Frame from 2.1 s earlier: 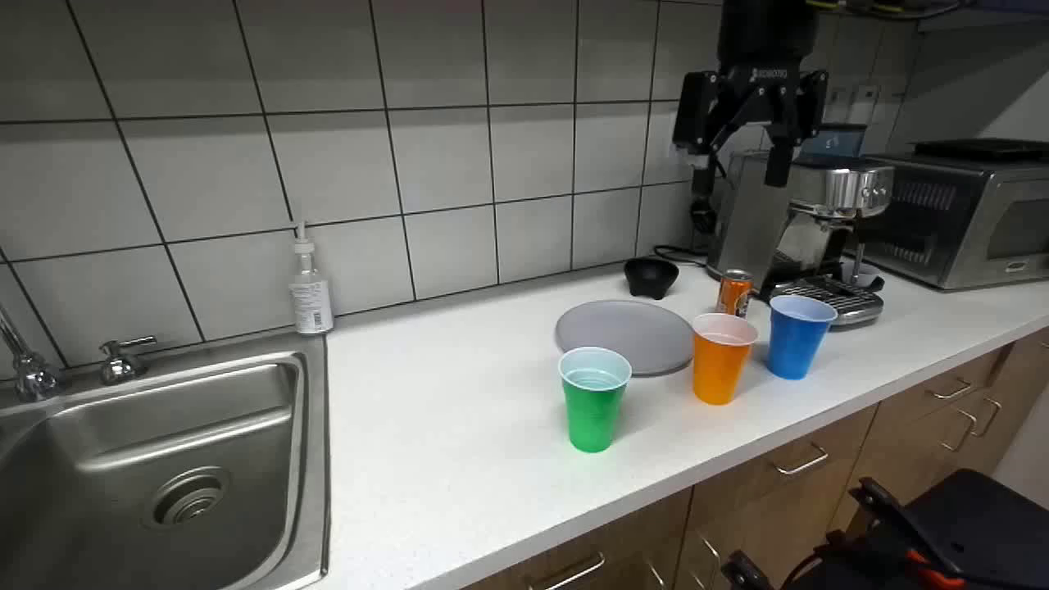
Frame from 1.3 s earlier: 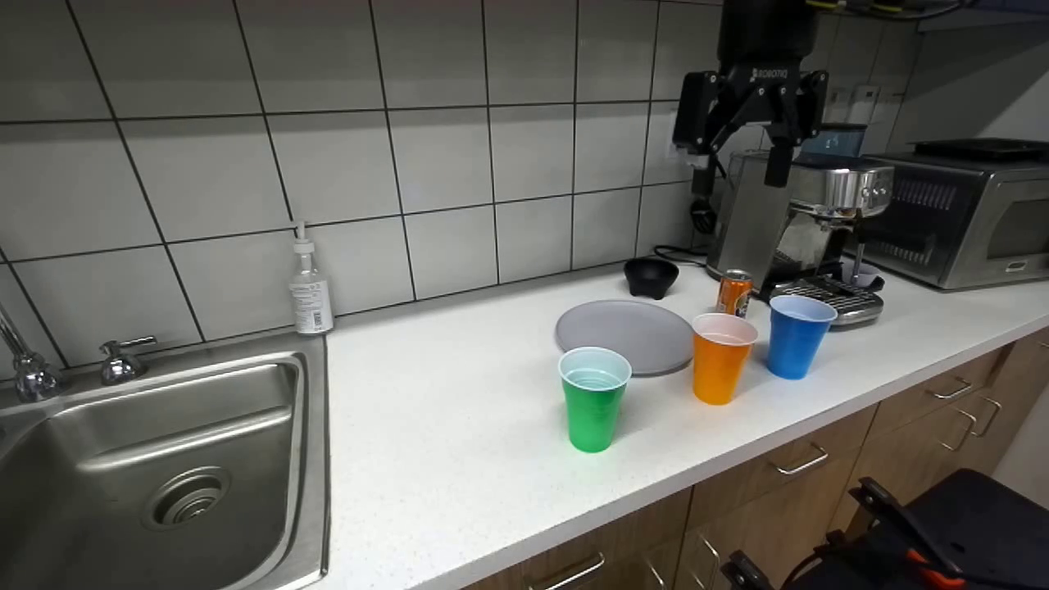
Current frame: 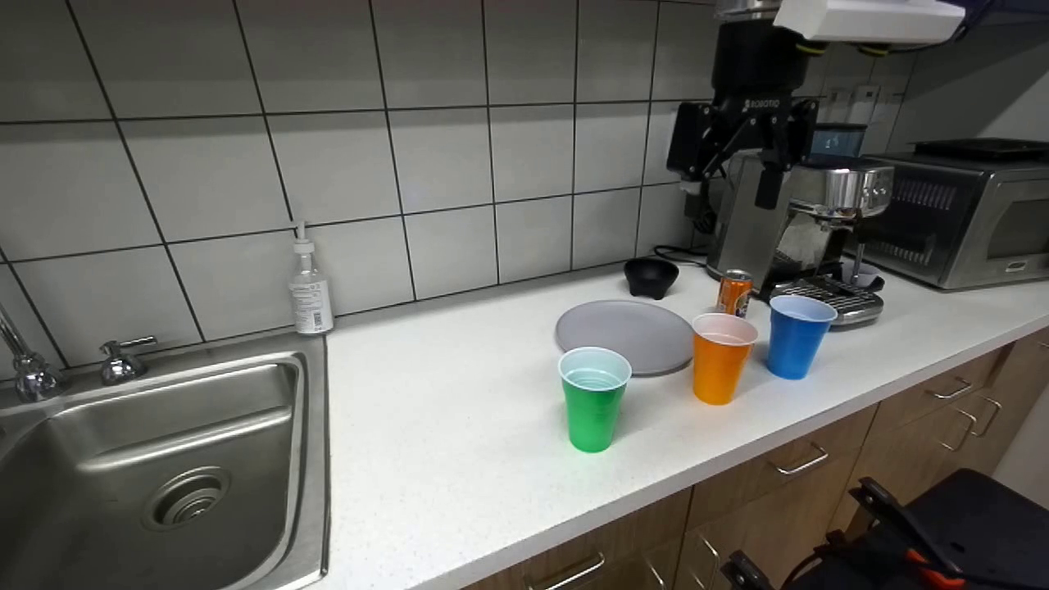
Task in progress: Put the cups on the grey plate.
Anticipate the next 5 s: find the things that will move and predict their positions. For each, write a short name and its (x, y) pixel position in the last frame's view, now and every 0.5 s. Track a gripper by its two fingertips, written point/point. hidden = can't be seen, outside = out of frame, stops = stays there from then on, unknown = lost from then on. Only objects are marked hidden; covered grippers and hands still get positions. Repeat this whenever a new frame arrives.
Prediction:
gripper: (760, 206)/(698, 218) (763, 243)/(702, 258) (761, 269)/(702, 287) (742, 283)/(684, 302) (716, 320)/(662, 342) (692, 341)/(641, 364) (666, 341)/(616, 363) (642, 341)/(593, 361) (631, 348)/(582, 368) (621, 359)/(588, 373) (606, 368)/(603, 369)

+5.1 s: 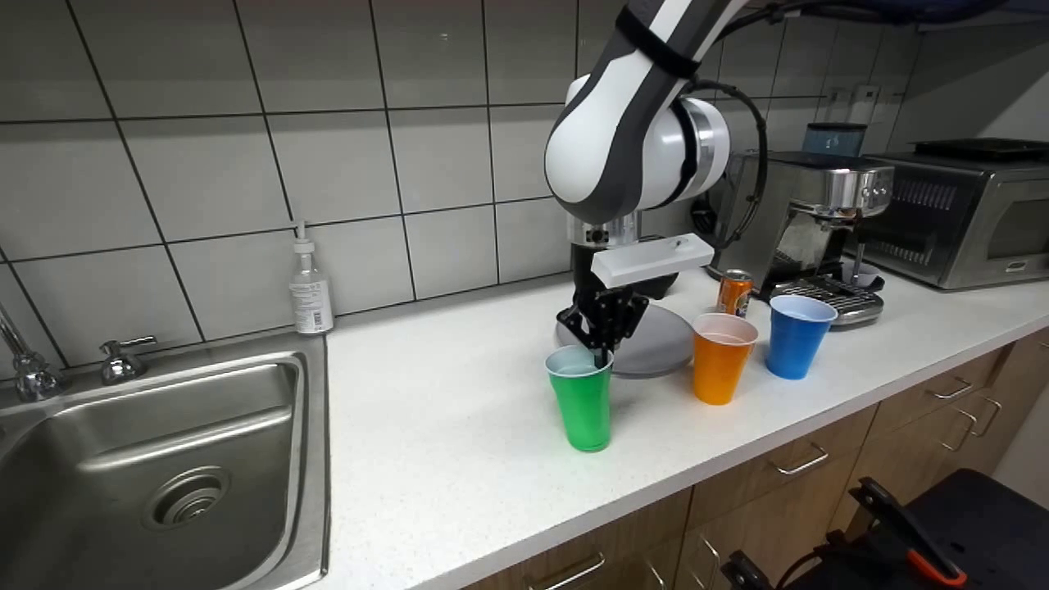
green plastic cup: (582, 397) (577, 369) (572, 341) (579, 315) (589, 298) (604, 302) (603, 308) (599, 314) (602, 319) stops
gripper: (605, 367)/(603, 368) (602, 357)/(599, 358) (599, 317)/(597, 317) (604, 288)/(601, 288) (617, 284)/(615, 284) (634, 289)/(631, 289) (629, 297)/(626, 297) (622, 301)/(620, 301) (631, 300)/(609, 298) (645, 296)/(595, 291) (652, 291)/(600, 285)

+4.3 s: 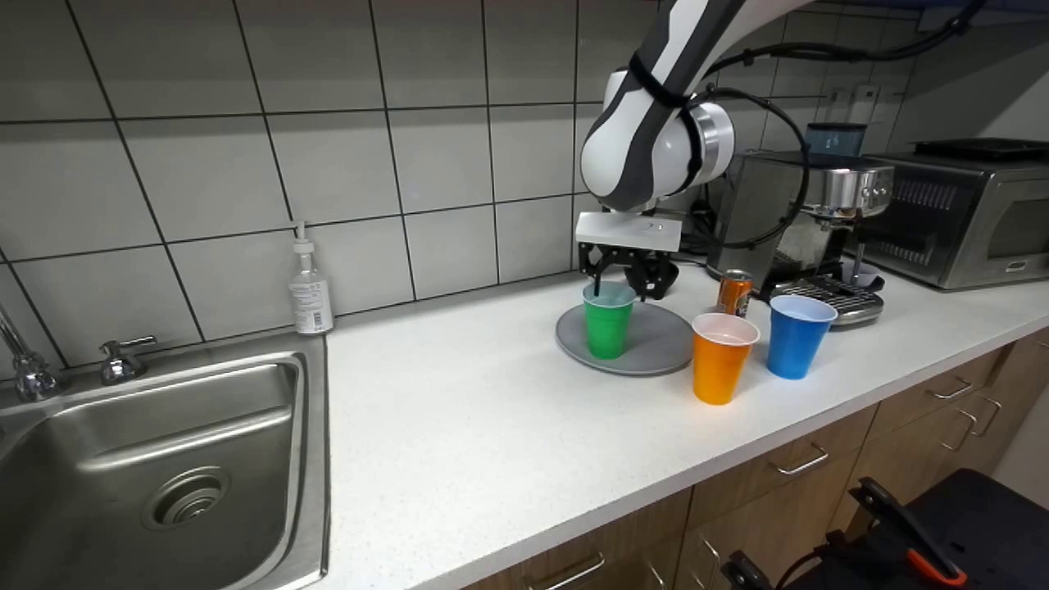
gripper: (641, 298)/(599, 294) (644, 295)/(593, 290) (677, 276)/(622, 268) (716, 273)/(656, 263) (732, 274)/(668, 265) (734, 281)/(670, 272) (750, 299)/(684, 289) (756, 313)/(690, 304) (747, 321)/(682, 313) (726, 325)/(665, 319) (715, 331)/(656, 326)

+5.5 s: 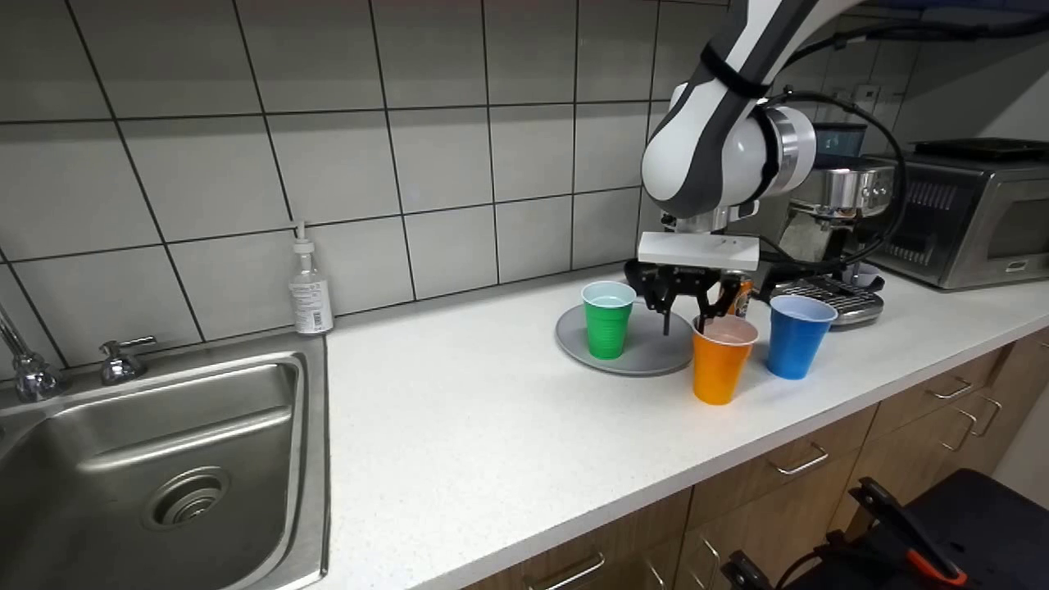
orange plastic cup: (720, 357) (713, 353) (714, 345) (712, 331) (695, 309) (671, 296) (641, 290) (624, 286) (618, 286) stops
gripper: (699, 336)/(667, 333) (688, 332)/(685, 332) (693, 323)/(690, 322) (693, 308)/(690, 307) (678, 286)/(675, 286) (654, 274)/(651, 273) (625, 271)/(622, 271) (609, 268)/(607, 268) (604, 270)/(602, 269) (609, 273)/(592, 269) (619, 266)/(581, 257)

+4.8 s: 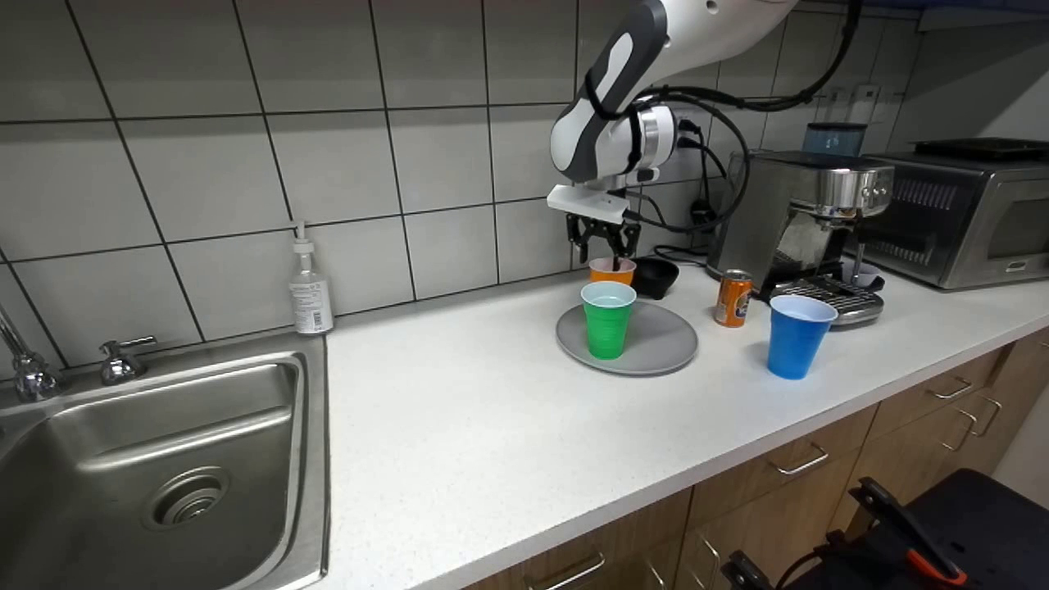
gripper: (615, 270)/(585, 263) (621, 259)/(581, 248) (647, 257)/(605, 246) (690, 266)/(645, 254) (732, 277)/(682, 266) (773, 286)/(720, 275) (817, 295)/(760, 281) (862, 316)/(799, 301) (872, 326)/(807, 311) (871, 329)/(807, 315) (867, 335)/(812, 322)

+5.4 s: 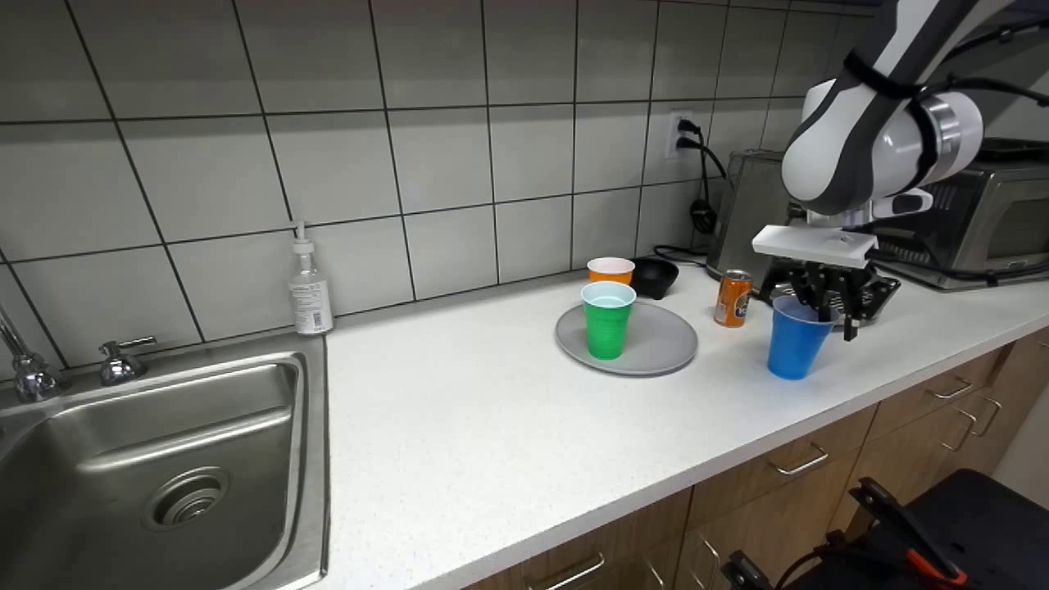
blue plastic cup: (797, 336) (801, 339) (787, 338) (764, 322) (735, 312) (710, 309) (689, 310) (669, 311) (661, 311) stops
gripper: (851, 337)/(826, 332) (835, 327)/(831, 326) (819, 320)/(816, 319) (794, 304)/(791, 303) (764, 295)/(761, 295) (737, 291)/(734, 290) (711, 292)/(708, 291) (691, 294)/(689, 293) (684, 300)/(677, 298) (695, 295)/(661, 284) (705, 283)/(657, 267)

